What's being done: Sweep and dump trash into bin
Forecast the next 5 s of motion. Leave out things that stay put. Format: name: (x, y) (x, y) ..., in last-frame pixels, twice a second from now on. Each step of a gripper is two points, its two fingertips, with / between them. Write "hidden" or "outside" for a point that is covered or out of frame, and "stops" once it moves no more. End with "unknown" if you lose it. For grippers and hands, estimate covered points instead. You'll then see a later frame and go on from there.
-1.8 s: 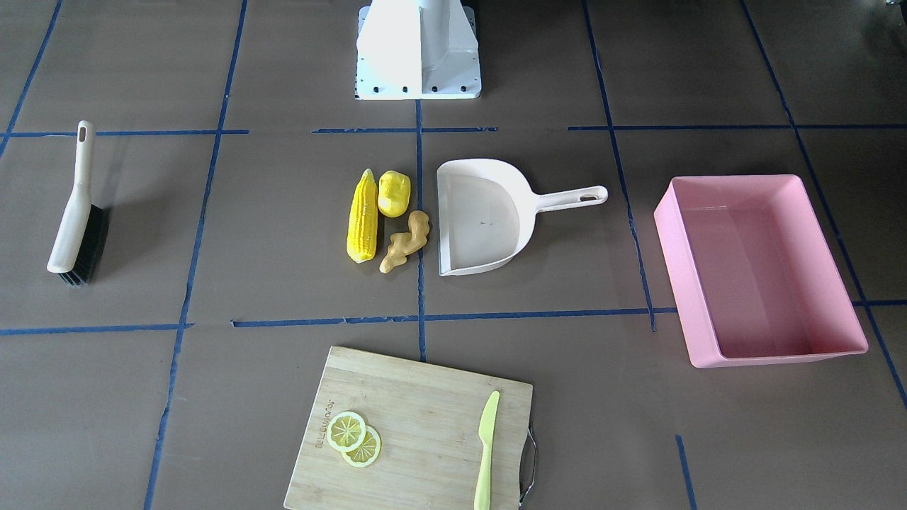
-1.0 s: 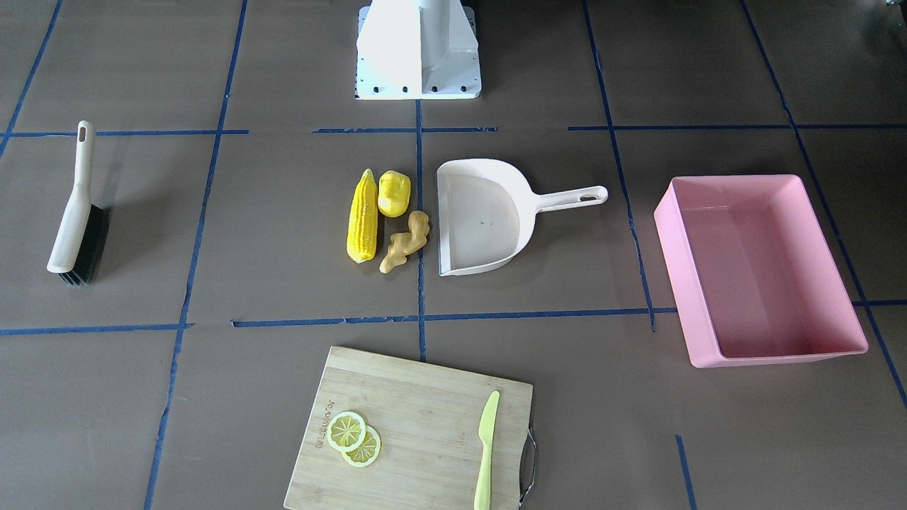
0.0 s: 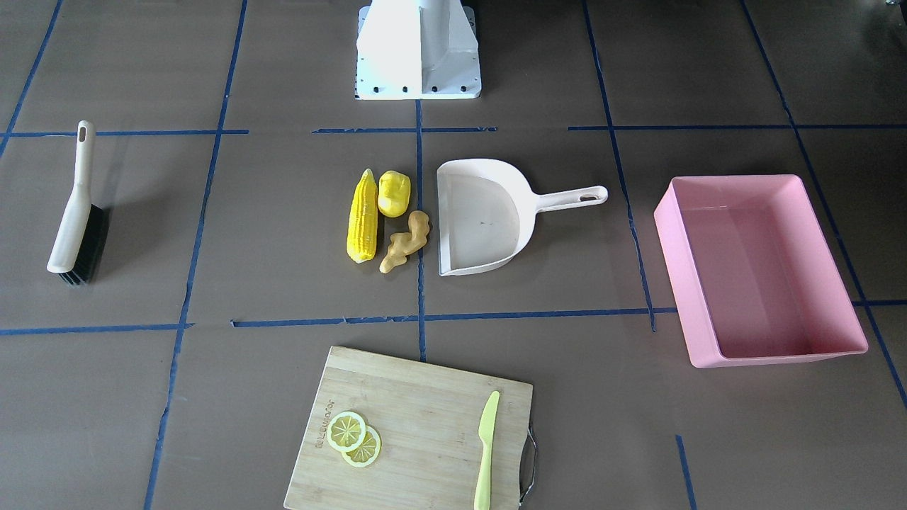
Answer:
robot's left gripper: outside outside outside outside/(884, 177) (868, 198)/(808, 163) (793, 202)/(742, 163) (765, 202)/(717, 161) stops
robot's right gripper: outside outside outside outside outside outside (38, 166)/outside (91, 170)/(38, 174) (106, 171)/(55, 174) (111, 170)/(64, 173) (113, 173)/(80, 173)

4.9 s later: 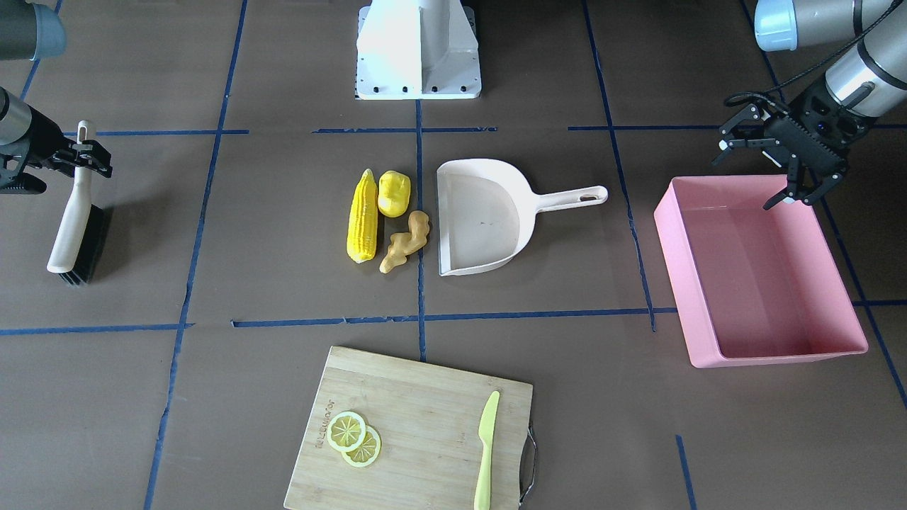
white brush with black bristles: (78, 217) (75, 217) (73, 217) (79, 212) (86, 208) (94, 208) (102, 207) (113, 207) (128, 207) (143, 207) (152, 206)
robot's left gripper: (762, 205)/(715, 165) (762, 205)/(715, 165) (758, 205)/(712, 165) (694, 207)/(656, 163) (642, 204)/(623, 158) (580, 199)/(574, 153) (570, 216)/(564, 172) (570, 223)/(564, 180) (564, 219)/(559, 176) stops
robot's right gripper: (112, 172)/(77, 172) (107, 174)/(87, 173) (100, 173)/(87, 173) (101, 166)/(87, 166) (116, 161)/(102, 161) (127, 164)/(113, 165) (132, 160)/(118, 161) (134, 158)/(120, 159) (140, 155)/(127, 157) (165, 158)/(151, 159) (181, 157)/(167, 158)

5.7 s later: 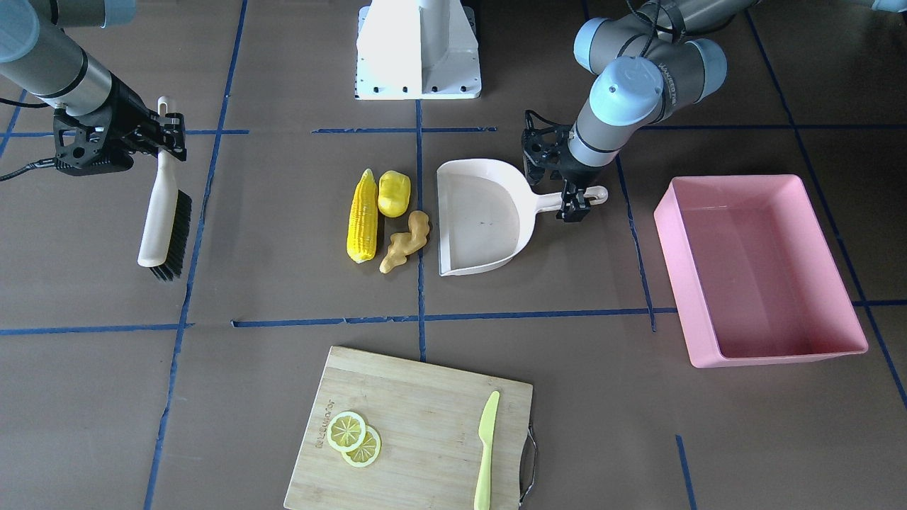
white brush with black bristles: (164, 204) (169, 203) (173, 203) (189, 198) (221, 191) (258, 186) (279, 190) (298, 193) (316, 195) (321, 193) (334, 190)
robot's left gripper: (561, 216)/(556, 179) (571, 223)/(565, 193) (580, 219)/(577, 205) (581, 214)/(577, 199) (574, 215)/(571, 200) (567, 209)/(564, 195) (564, 206)/(561, 192) (562, 205)/(559, 191) (564, 205)/(561, 191) stops
robot's right gripper: (185, 156)/(171, 157) (186, 155)/(172, 157) (191, 154)/(177, 155) (200, 152)/(186, 153) (240, 141)/(225, 142) (268, 138)/(254, 139) (288, 144)/(274, 145) (305, 151)/(292, 152) (322, 154)/(309, 154) (325, 152)/(312, 152) (331, 147)/(318, 148)

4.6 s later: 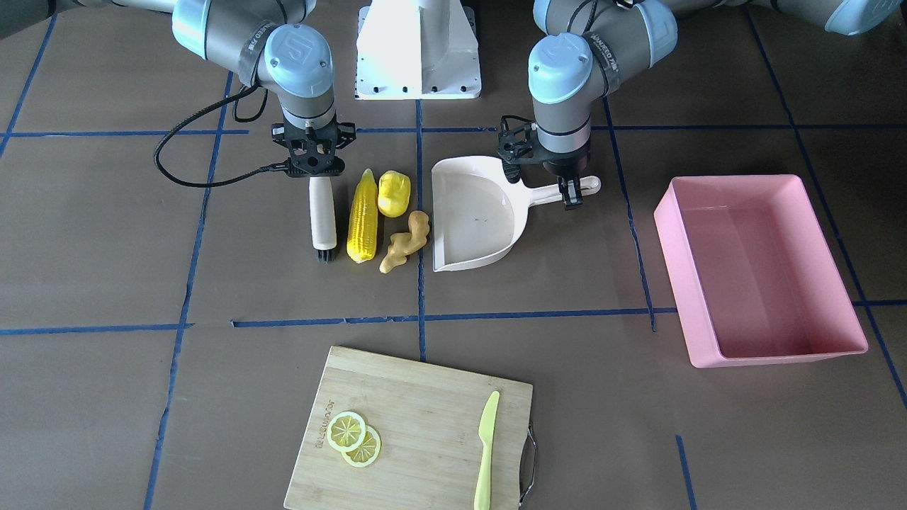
white brush with black bristles: (322, 193) (338, 190) (356, 185) (375, 180) (393, 178) (411, 176) (419, 175) (424, 173) (428, 172) (418, 175) (395, 180)
white dustpan: (489, 211) (486, 211) (483, 210) (481, 209) (480, 208) (480, 208) (480, 208) (480, 208) (480, 208) (477, 207) (472, 201)
yellow corn cob: (363, 218) (367, 218) (381, 216) (401, 214) (419, 210) (437, 205) (445, 204) (450, 203) (455, 203) (449, 201) (444, 196)
yellow potato: (394, 193) (394, 193) (405, 188) (423, 181) (441, 178) (459, 177) (467, 178) (471, 179) (474, 180) (472, 179) (468, 173)
ginger root: (405, 242) (406, 242) (423, 239) (451, 233) (466, 230) (475, 229) (481, 227) (486, 226) (491, 225) (490, 224) (485, 219)
robot's right gripper: (326, 151)/(313, 152) (335, 147)/(322, 148) (355, 147)/(343, 148) (373, 140)/(360, 141) (394, 135)/(381, 137) (410, 133)/(397, 134) (421, 135)/(408, 136) (430, 132)/(417, 134) (429, 130)/(416, 132) (419, 132)/(406, 134) (405, 133)/(392, 134)

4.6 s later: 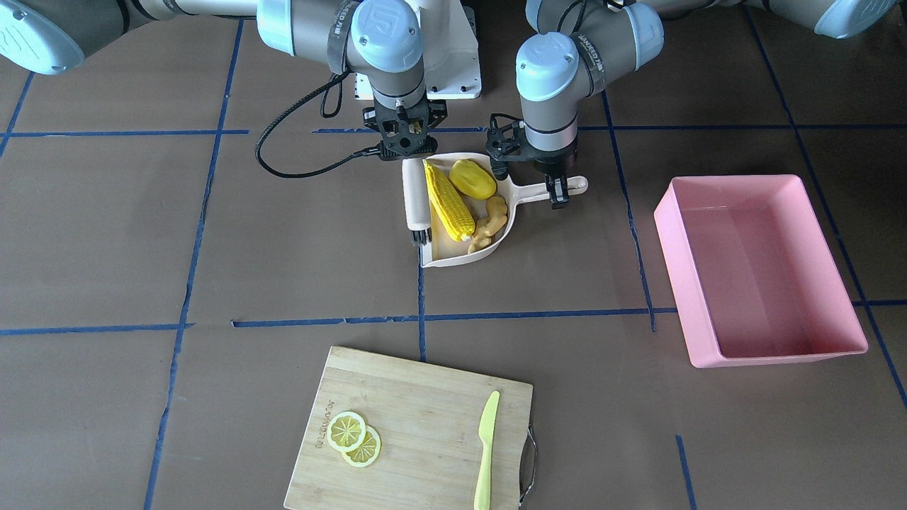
white brush with black bristles: (415, 176) (389, 181) (362, 186) (331, 192) (281, 201) (231, 211) (168, 221) (100, 232) (60, 235) (31, 235) (2, 235)
white dustpan: (476, 207) (471, 200) (466, 193) (463, 186) (465, 181) (468, 176) (518, 168) (587, 159) (655, 168) (723, 182) (790, 196)
yellow corn cob: (448, 201) (443, 194) (438, 187) (434, 180) (435, 174) (436, 168) (483, 159) (550, 149) (616, 159) (683, 176) (749, 193)
yellow potato: (472, 178) (467, 172) (463, 165) (459, 159) (461, 151) (463, 144) (508, 133) (573, 121) (636, 129) (698, 143) (761, 158)
ginger root: (489, 224) (483, 218) (478, 213) (474, 207) (479, 202) (485, 197) (536, 190) (608, 182) (676, 190) (742, 203) (809, 216)
robot's left gripper: (558, 206)/(556, 192) (552, 208)/(550, 195) (548, 201)/(546, 187) (538, 193)/(537, 178) (538, 194)/(536, 179) (551, 189)/(548, 173) (587, 157)/(581, 140) (670, 153)/(662, 135) (778, 158)/(767, 140) (844, 166)/(831, 148) (876, 176)/(863, 159)
robot's right gripper: (417, 132)/(404, 134) (401, 132)/(387, 134) (378, 136)/(364, 137) (349, 142)/(334, 143) (314, 145)/(299, 146) (257, 158)/(241, 158) (202, 163)/(184, 164) (132, 172)/(113, 174) (31, 175)/(11, 178) outside outside

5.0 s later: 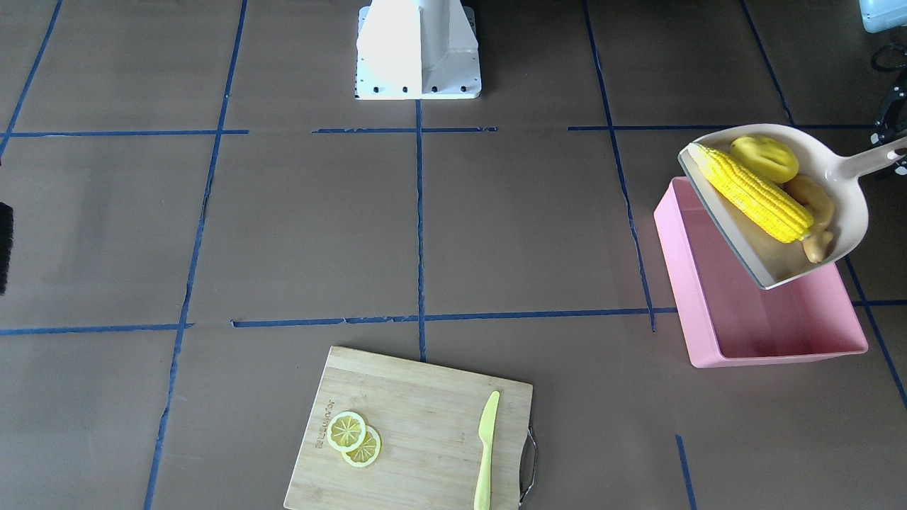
white brush with black bristles: (0, 235) (8, 228) (16, 221) (17, 220) (18, 220) (19, 220) (22, 219) (26, 216) (37, 213) (51, 209) (64, 206)
white dustpan: (794, 197) (839, 208) (882, 219) (889, 230) (896, 239) (894, 232) (865, 221) (798, 203) (745, 196) (696, 192) (647, 189)
yellow corn cob: (753, 194) (803, 204) (849, 216) (820, 251) (789, 284) (738, 293) (709, 299) stops
yellow potato: (764, 159) (813, 167) (860, 176) (849, 195) (835, 214) (795, 249) (771, 270) stops
ginger root: (812, 217) (860, 218) (905, 220) (896, 236) (880, 254) (784, 288) (730, 308) stops
robot's left gripper: (879, 177)/(865, 159) outside outside outside outside outside outside (900, 168)/(885, 151) (859, 166)/(844, 148) (814, 167)/(800, 149) (750, 164)/(739, 146)
robot's right gripper: (1, 160)/outside (22, 162)/(5, 165) (36, 161)/(20, 163) (39, 161)/(23, 163) (39, 161)/(23, 163) (39, 161)/(23, 164) (43, 162)/(27, 164) (52, 160)/(36, 161) (62, 155)/(47, 155) (88, 159)/(74, 158) (93, 158)/(79, 158)

